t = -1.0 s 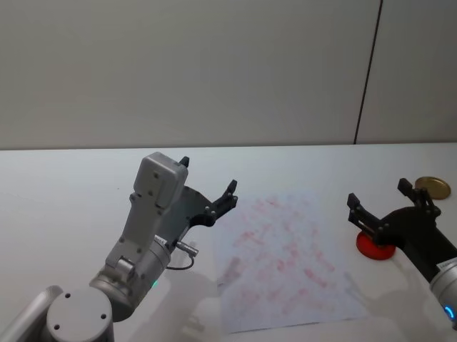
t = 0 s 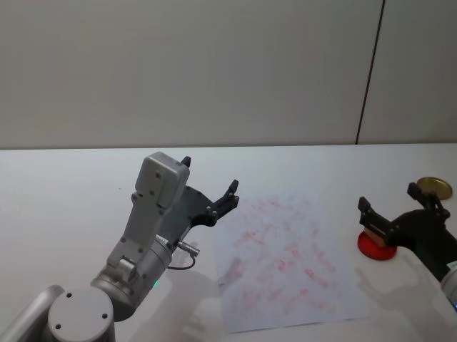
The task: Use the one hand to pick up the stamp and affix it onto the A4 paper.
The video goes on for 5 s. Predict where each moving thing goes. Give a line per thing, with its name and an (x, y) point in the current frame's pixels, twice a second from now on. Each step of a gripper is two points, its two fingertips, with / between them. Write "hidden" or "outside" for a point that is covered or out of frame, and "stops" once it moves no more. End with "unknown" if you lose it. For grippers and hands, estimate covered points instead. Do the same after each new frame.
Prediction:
wooden block stamp: (378, 231) (378, 231) (378, 231) (378, 231) (377, 230) (372, 227) (359, 225) (335, 234) (310, 243) (305, 252) (306, 256)
robot's right gripper: (354, 210)/(399, 196) (368, 225)/(410, 212) (366, 235)/(405, 222) (356, 241)/(394, 227) (356, 240)/(379, 232) (363, 237)/(371, 234) (348, 226)/(356, 221) (312, 230)/(320, 226) (296, 249)/(304, 244) (295, 263)/(303, 258) (296, 268)/(303, 263)

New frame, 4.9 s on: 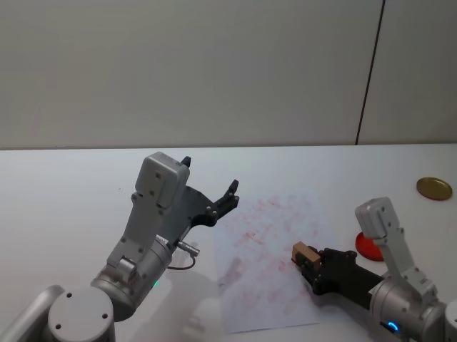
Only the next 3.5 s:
wooden block stamp: (306, 256) (306, 256) (328, 222) (354, 209) (371, 218) (379, 228) (381, 232) (381, 232)
robot's right gripper: (296, 268)/(303, 263) (297, 268)/(304, 263) (312, 230)/(319, 226) (345, 215)/(354, 211) (361, 227)/(369, 223) (366, 237)/(375, 234) (365, 243)/(378, 238) (355, 238)/(385, 226)

